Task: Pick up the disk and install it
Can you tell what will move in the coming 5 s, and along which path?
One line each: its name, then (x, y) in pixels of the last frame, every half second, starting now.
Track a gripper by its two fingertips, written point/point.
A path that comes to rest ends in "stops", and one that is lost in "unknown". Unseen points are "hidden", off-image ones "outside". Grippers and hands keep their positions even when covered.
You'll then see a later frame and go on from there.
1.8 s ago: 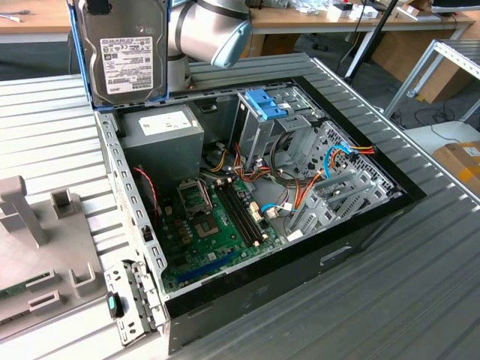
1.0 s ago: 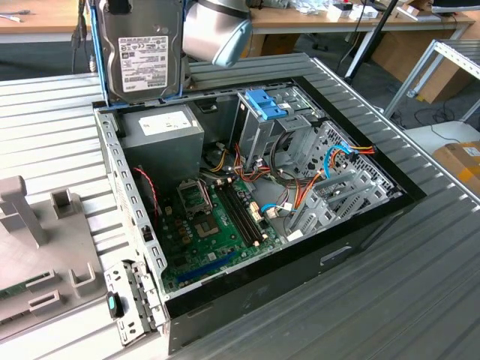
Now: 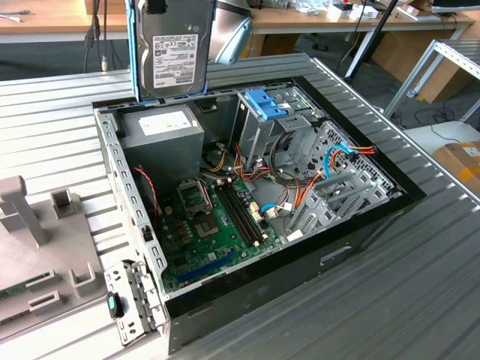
hard disk in blue caddy: (172, 41) (188, 41) (201, 40) (209, 40) (211, 41) (214, 43) (216, 46) (216, 46) (217, 46) (219, 49) (223, 55)
gripper: (154, 3)/(162, 13) (167, 3)/(176, 12) (186, 3)/(195, 12) (192, 3)/(201, 12) (193, 3)/(202, 13) (195, 6)/(205, 15) (198, 8)/(207, 18) (198, 9)/(208, 18) (199, 9)/(208, 19) (200, 10)/(209, 20) (206, 17)/(216, 27)

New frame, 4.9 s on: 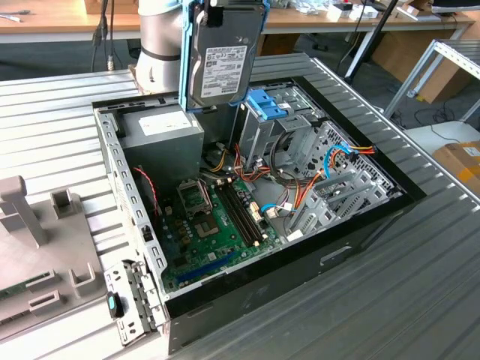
hard disk in blue caddy: (222, 53) (229, 61) (233, 65) (233, 65) (234, 66) (235, 67) (235, 67) (240, 72) (245, 78) (250, 84) (250, 84)
gripper: (204, 15)/(214, 25) (212, 23)/(223, 34) (216, 27)/(227, 38) (216, 27)/(227, 38) (217, 28)/(228, 39) (217, 28)/(228, 40) (217, 28)/(228, 40) (218, 29)/(229, 40) (224, 36)/(236, 48) (233, 45)/(245, 58) (233, 45)/(245, 58)

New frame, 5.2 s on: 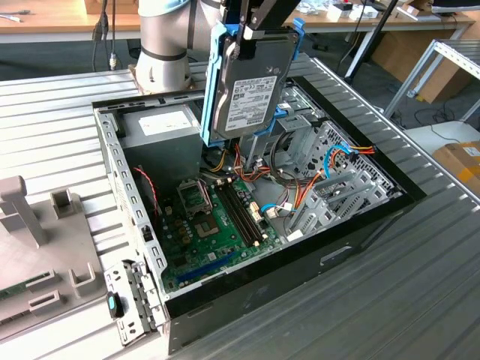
hard disk in blue caddy: (250, 84) (250, 84) (252, 86) (255, 89) (258, 94) (263, 99) (267, 100) (268, 101) (274, 106) (283, 117) (292, 121)
gripper: (233, 45)/(245, 58) (233, 45)/(245, 58) (235, 48)/(248, 60) (238, 51)/(251, 64) (242, 55)/(255, 68) (248, 61)/(261, 75) (251, 61)/(264, 75) (251, 61)/(265, 75) (259, 67)/(273, 82) (270, 78)/(285, 93) (276, 81)/(291, 97)

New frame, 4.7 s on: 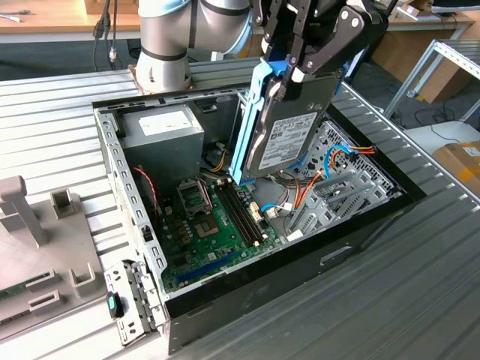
hard disk in blue caddy: (287, 121) (295, 120) (305, 121) (316, 124) (327, 127) (340, 129) (359, 128) (364, 128) (362, 126) (358, 124) (359, 119)
gripper: (273, 81)/(289, 97) (282, 80)/(297, 95) (299, 78)/(314, 92) (310, 79)/(326, 94) (323, 87)/(340, 102) (336, 93)/(353, 107) (357, 91)/(374, 105) (362, 92)/(379, 105) (363, 94)/(379, 107) (354, 90)/(369, 103) (345, 82)/(359, 94)

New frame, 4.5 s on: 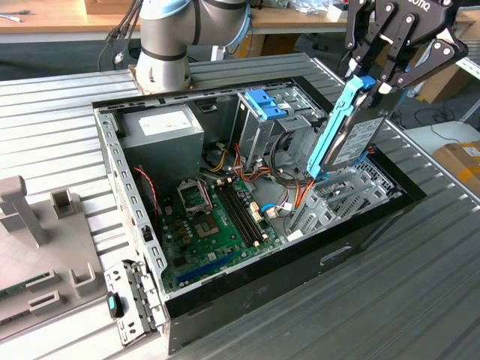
hard disk in blue caddy: (358, 124) (359, 119) (361, 113) (362, 107) (363, 103) (359, 105) (355, 106) (351, 108) (351, 118) (349, 128) (348, 137)
gripper: (354, 90)/(369, 103) (345, 82)/(359, 94) (346, 83)/(361, 95) (353, 83)/(368, 95) (363, 66)/(379, 78) (358, 64)/(374, 77) (350, 66)/(366, 79) (350, 69)/(366, 83) (347, 77)/(363, 91) (345, 93)/(361, 107) (345, 103)/(361, 117)

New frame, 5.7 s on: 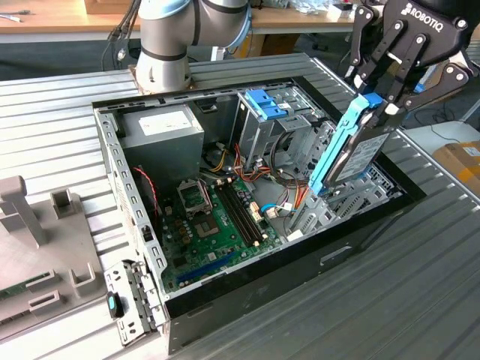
hard disk in blue caddy: (360, 142) (362, 144) (364, 145) (365, 147) (366, 149) (365, 150) (363, 152) (359, 158) (353, 166) (350, 172) (346, 178)
gripper: (358, 108)/(374, 122) (372, 107)/(388, 120) (371, 113)/(386, 127) (369, 116)/(384, 129) (368, 116)/(383, 129) (366, 118)/(381, 132) (365, 119)/(379, 133) (359, 129)/(373, 142) (356, 136)/(369, 149) (352, 146)/(365, 159) (347, 155)/(359, 168)

